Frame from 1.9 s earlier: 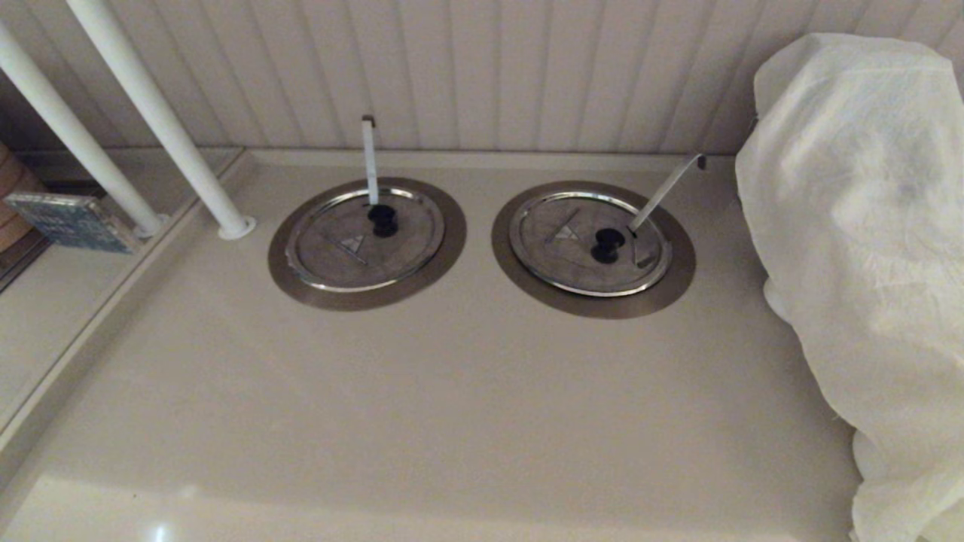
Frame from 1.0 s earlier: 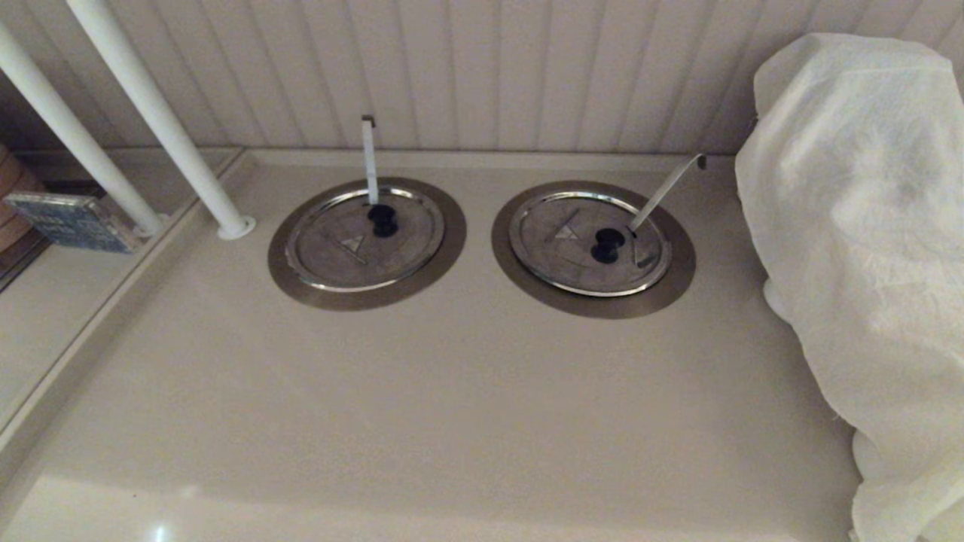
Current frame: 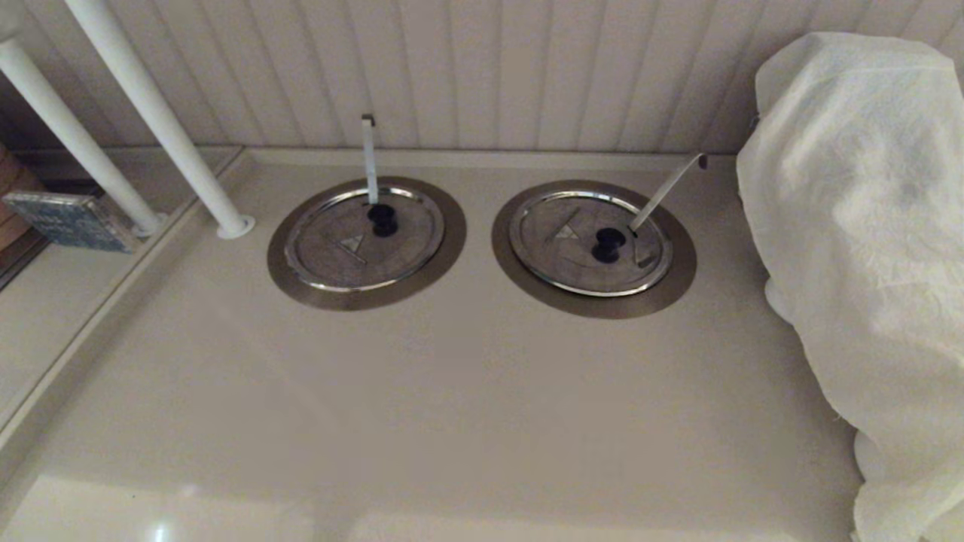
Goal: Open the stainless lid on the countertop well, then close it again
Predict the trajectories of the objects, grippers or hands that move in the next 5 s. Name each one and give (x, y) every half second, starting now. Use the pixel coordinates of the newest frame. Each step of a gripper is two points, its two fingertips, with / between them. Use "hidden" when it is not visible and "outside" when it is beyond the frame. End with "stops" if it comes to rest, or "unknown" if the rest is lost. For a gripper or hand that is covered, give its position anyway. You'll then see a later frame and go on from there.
robot's left gripper: (1, 32)/(6, 31) (270, 87)/(273, 87) (293, 129)/(296, 128) (348, 171)/(363, 170) (338, 178)/(388, 171) (338, 204)/(396, 194) (339, 215)/(400, 204) (324, 219)/(387, 208) (316, 211)/(381, 199) (305, 204)/(374, 191) (286, 201)/(359, 187)

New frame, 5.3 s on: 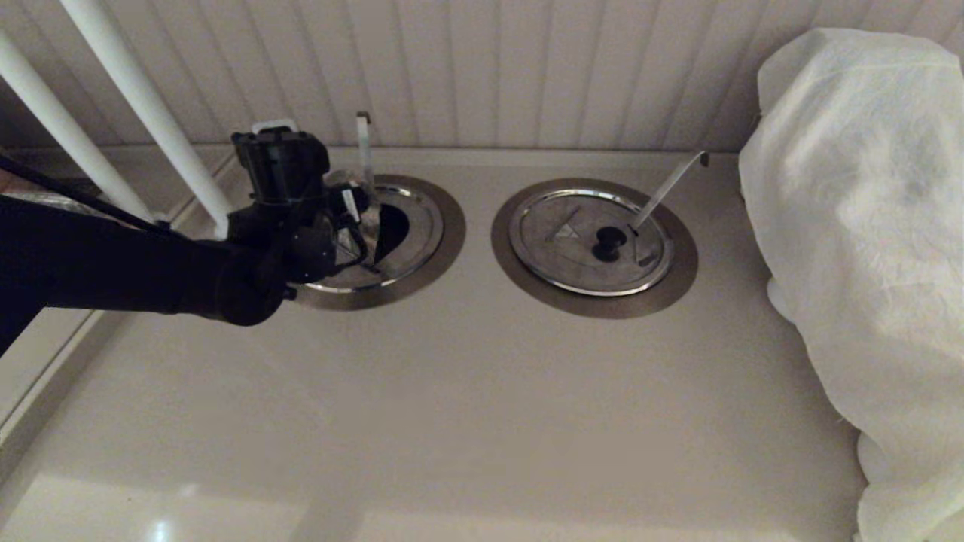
hinged stainless lid with black knob: (349, 227) (337, 235) (324, 244) (317, 252) stops
robot's left gripper: (270, 203)/(347, 188) (242, 217)/(324, 199) (203, 233)/(295, 213) (117, 234)/(232, 207) (150, 200)/(257, 175) (274, 124)/(355, 118) (313, 179)/(376, 185) (306, 175)/(369, 179) (320, 183)/(380, 184) (336, 183)/(389, 184) (359, 184)/(369, 184)

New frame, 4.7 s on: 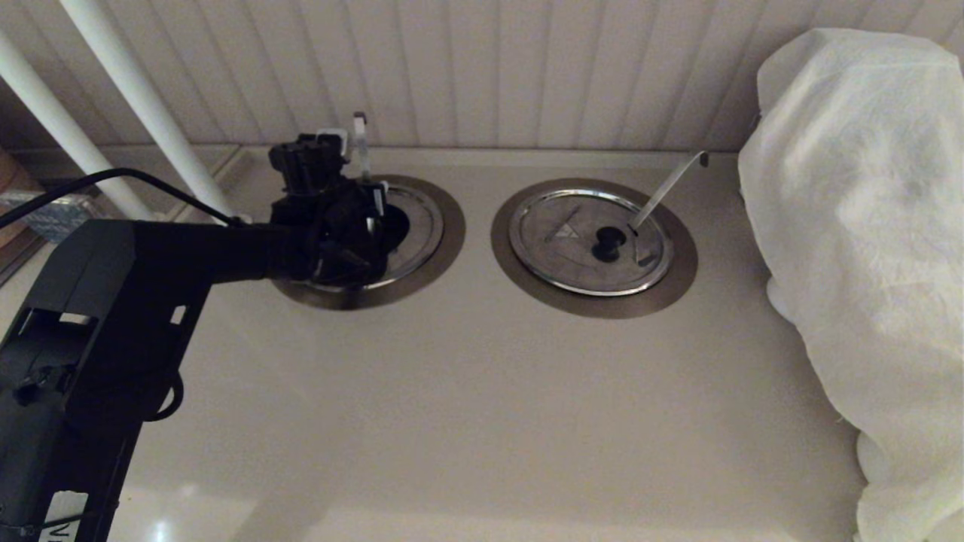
metal ladle with hooked handle: (366, 193) (366, 192) (360, 178) (360, 169) (360, 161) (357, 166) (356, 173) (344, 154) (345, 160) (329, 163) (322, 161)
robot's left gripper: (347, 183)/(381, 184) (361, 184)/(367, 184) (352, 168)/(358, 168) (338, 159)/(344, 159) (357, 150)/(359, 149) (356, 163)/(358, 163) (353, 168)/(355, 168) (341, 154)/(343, 154) (345, 163)/(347, 163) (328, 176)/(331, 176) (322, 164)/(324, 164)

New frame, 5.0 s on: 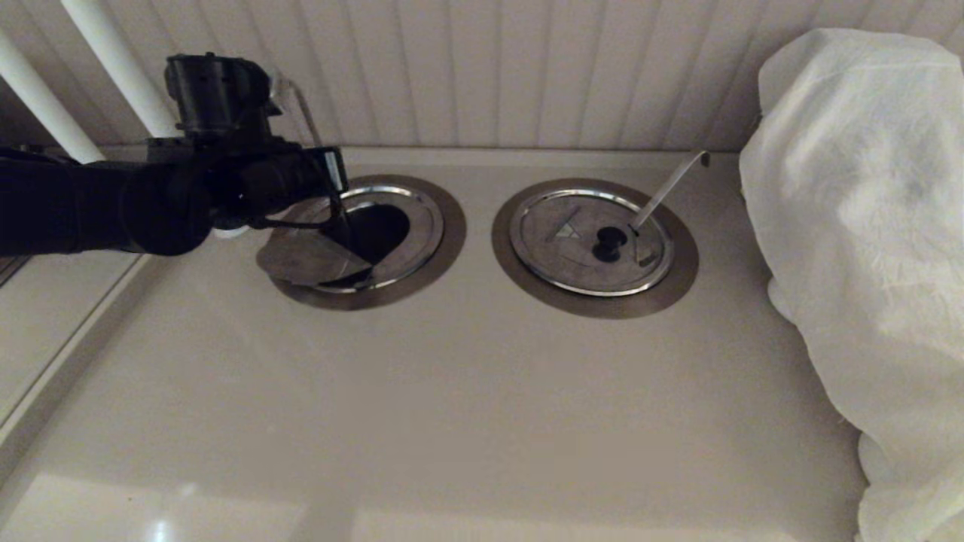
metal ladle with hooked handle: (322, 161) (364, 168) (361, 178) (343, 179) (356, 177) (364, 181) (336, 190) (319, 184) (318, 192) (308, 211) (311, 220)
robot's left gripper: (322, 164)/(324, 164) (366, 164)/(368, 164) (359, 177)/(361, 177) (336, 181)/(338, 180) (345, 164)/(348, 164) (361, 178)/(363, 178) (330, 187)/(332, 187) (335, 169)/(337, 169) (333, 178)/(336, 177) (275, 191)/(278, 190) (251, 195)/(256, 194)

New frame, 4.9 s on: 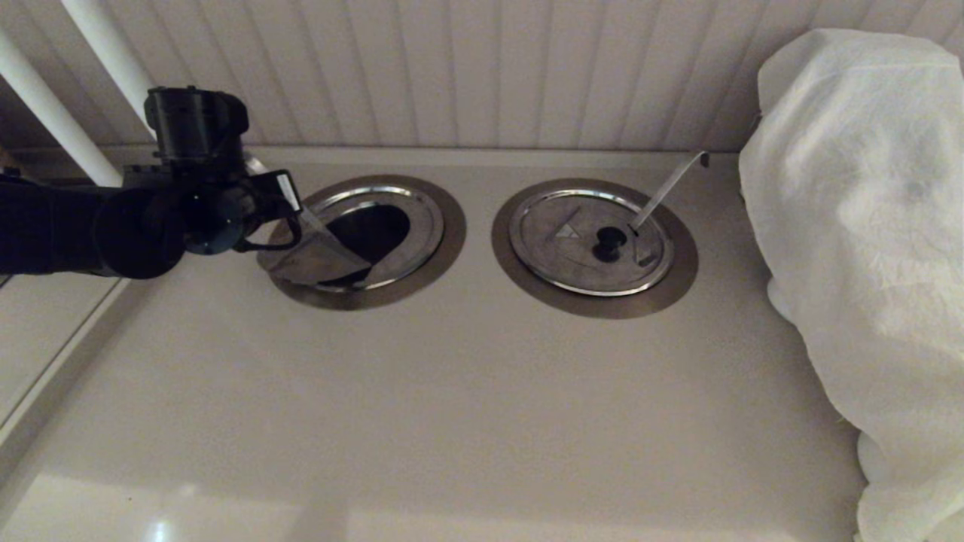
metal ladle with hooked handle: (310, 220) (311, 222) (317, 219) (329, 209) (336, 201) (337, 199) (337, 199) (337, 199) (337, 200) (349, 196) (359, 193)
robot's left gripper: (256, 195)/(258, 194) (236, 191)/(275, 181) (252, 170)/(309, 154) (312, 182)/(373, 173) (330, 191)/(391, 183) (336, 190)/(397, 183) (315, 170)/(381, 155) (294, 182)/(358, 164) (319, 191)/(378, 175) (341, 196)/(399, 182) (356, 196)/(414, 183)

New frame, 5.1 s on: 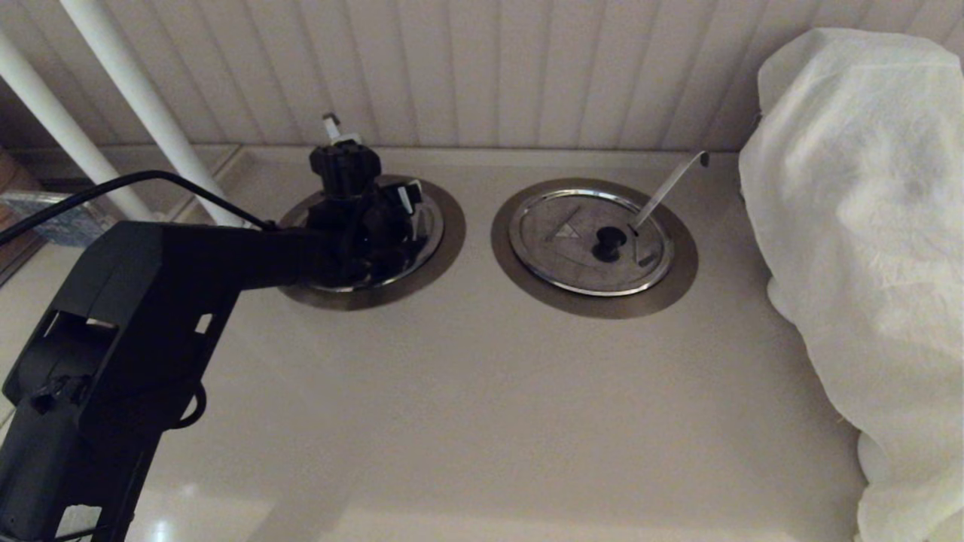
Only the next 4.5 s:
hinged stainless lid with black knob: (313, 257) (313, 257) (313, 257) (313, 257) (313, 257) (313, 257) (313, 257) (313, 257) (322, 247) (332, 233)
robot's left gripper: (357, 196)/(415, 182) (345, 192)/(404, 177) (313, 177)/(379, 158) (196, 186)/(290, 162) (107, 315)/(217, 325) (167, 321)/(261, 333) (217, 304)/(262, 310) (243, 293)/(245, 293) (258, 255)/(261, 254) (277, 209)/(280, 208)

